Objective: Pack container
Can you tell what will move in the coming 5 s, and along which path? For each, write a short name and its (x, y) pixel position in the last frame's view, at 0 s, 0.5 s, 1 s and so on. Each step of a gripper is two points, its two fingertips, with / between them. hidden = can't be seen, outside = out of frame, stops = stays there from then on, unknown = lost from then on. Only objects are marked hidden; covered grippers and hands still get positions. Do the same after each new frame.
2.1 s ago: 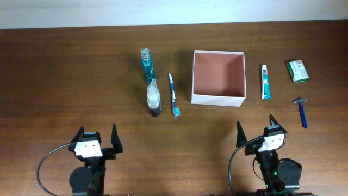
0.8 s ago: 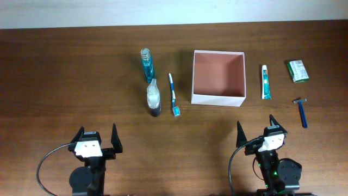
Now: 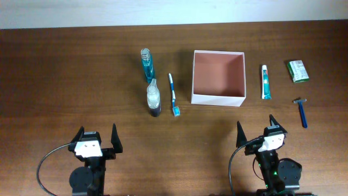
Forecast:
robot's left gripper: (84, 128)/(113, 125) (84, 128)/(113, 125) (78, 117)/(112, 119) (96, 77)/(133, 107) (132, 49)/(158, 66) (155, 72)/(181, 80) (141, 83)/(169, 84) (143, 94)/(169, 94) (141, 97)/(167, 95) (141, 99)/(166, 98) (146, 99)/(161, 98)

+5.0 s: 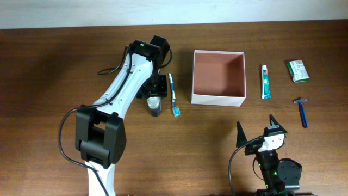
clear pump bottle with purple liquid: (154, 99) (155, 92) (155, 85) (174, 65) (205, 50) (213, 54) (208, 54) (205, 58) (204, 60) stops
robot's left gripper: (146, 99)/(161, 98) (148, 100)/(159, 99) (149, 86)/(160, 85) (163, 58)/(176, 59) (201, 39)/(214, 42) (206, 45)/(218, 47) (202, 45)/(213, 48) (199, 53)/(210, 55) (198, 53)/(208, 55) stops

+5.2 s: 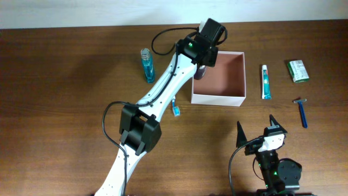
blue mouthwash bottle: (148, 66) (148, 66) (148, 66) (148, 66) (148, 66) (148, 66) (148, 66) (152, 59) (178, 36) (210, 34) (223, 57)
robot's left gripper: (197, 52)/(210, 55) (174, 36)/(195, 39) (135, 44)/(153, 43) (139, 54)/(156, 54) (140, 65)/(156, 65) (142, 62)/(157, 62) (144, 61)/(153, 61) (147, 59)/(157, 59) (155, 16)/(167, 16) (212, 26)/(224, 28) (218, 48)/(227, 51)

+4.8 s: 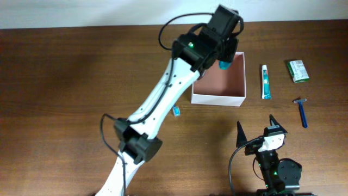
blue mouthwash bottle: (225, 56) (220, 59) (216, 61) (214, 62) (213, 62) stops
robot's left gripper: (220, 43)/(231, 45) (217, 51)/(226, 54) (213, 53)/(222, 55) (211, 54)/(220, 57) (209, 54)/(223, 58) (213, 40)/(230, 44) (164, 29)/(195, 34) (120, 46)/(148, 41) (121, 64)/(147, 58) (122, 65)/(148, 60) (116, 63)/(143, 59)
robot's right gripper: (239, 122)/(266, 117) (239, 122)/(267, 117) (239, 122)/(267, 117) (239, 122)/(267, 117) (239, 122)/(267, 117) (239, 122)/(267, 117) (239, 122)/(267, 117) (239, 122)/(267, 117) (239, 122)/(267, 117) (239, 122)/(267, 116) (251, 113)/(284, 109)

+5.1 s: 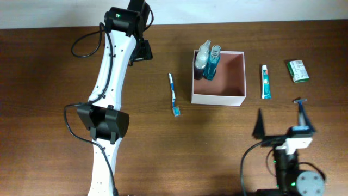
green and white soap box: (298, 71) (298, 71) (298, 71) (298, 71) (298, 71) (298, 71) (298, 71) (298, 71) (288, 67) (272, 60) (257, 54)
robot's right gripper: (261, 108)/(296, 106) (298, 64)/(337, 64) (310, 42)/(343, 42) (302, 58)/(330, 56) (292, 64)/(317, 59) (289, 71)/(312, 68) (286, 72)/(309, 69) (287, 72)/(302, 70) (289, 73)/(299, 72) (291, 62)/(302, 64) (248, 51)/(260, 51)

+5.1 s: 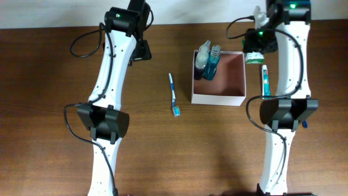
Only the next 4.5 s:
green and white soap box: (253, 52) (238, 70) (225, 82) (221, 85) stops
robot's right gripper: (243, 51)/(255, 51) (235, 57)/(247, 58) (230, 64)/(243, 66) (261, 59)/(279, 64) (271, 72)/(290, 78) (266, 73)/(285, 75) (254, 83)/(272, 82) (256, 78)/(272, 78) (259, 79)/(268, 79) (266, 77)/(268, 77)

